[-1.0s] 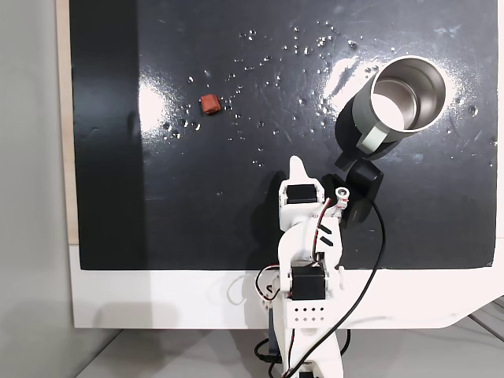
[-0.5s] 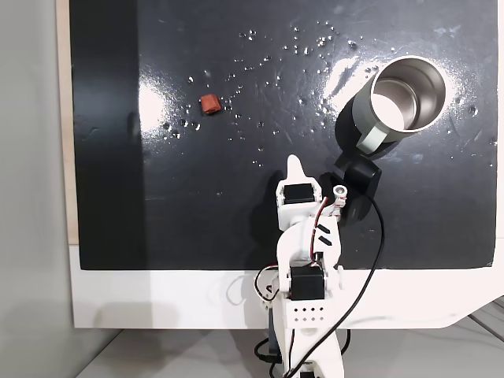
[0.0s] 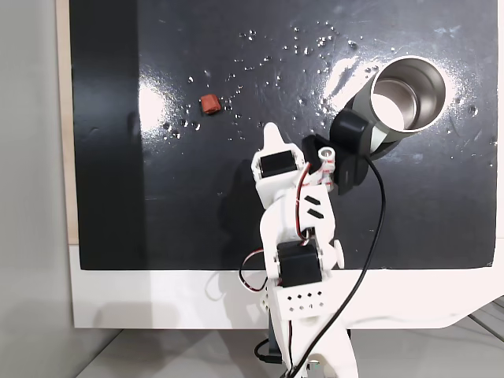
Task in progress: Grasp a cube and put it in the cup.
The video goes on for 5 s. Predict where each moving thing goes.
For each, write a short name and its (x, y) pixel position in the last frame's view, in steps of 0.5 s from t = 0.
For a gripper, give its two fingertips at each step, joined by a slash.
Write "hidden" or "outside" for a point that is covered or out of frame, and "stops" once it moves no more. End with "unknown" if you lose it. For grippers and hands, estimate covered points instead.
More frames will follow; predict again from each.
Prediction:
gripper: (274, 127)/(274, 127) (227, 83)/(227, 83) (194, 92)/(194, 92) (206, 97)/(206, 97) (209, 101)/(203, 81) (214, 109)/(207, 84) (216, 111)/(210, 86) (217, 115)/(211, 93) (217, 116)/(215, 108) (209, 109)/(206, 100) (200, 88)/(197, 78)

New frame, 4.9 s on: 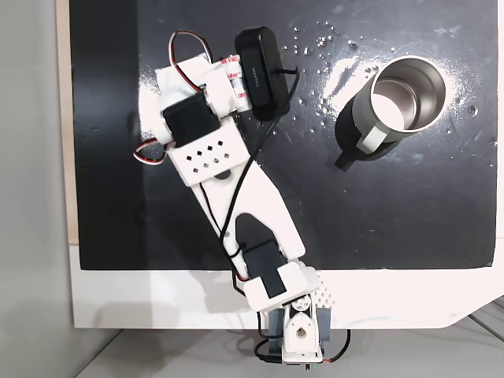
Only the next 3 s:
small red cube: hidden hidden hidden (424, 77) (416, 92) (395, 109) (382, 120)
gripper: (198, 90)/(195, 80) (229, 73)/(228, 63) (349, 59)/(353, 48) (428, 89)/(433, 78) (417, 105)/(421, 95) (417, 106)/(426, 79) unknown

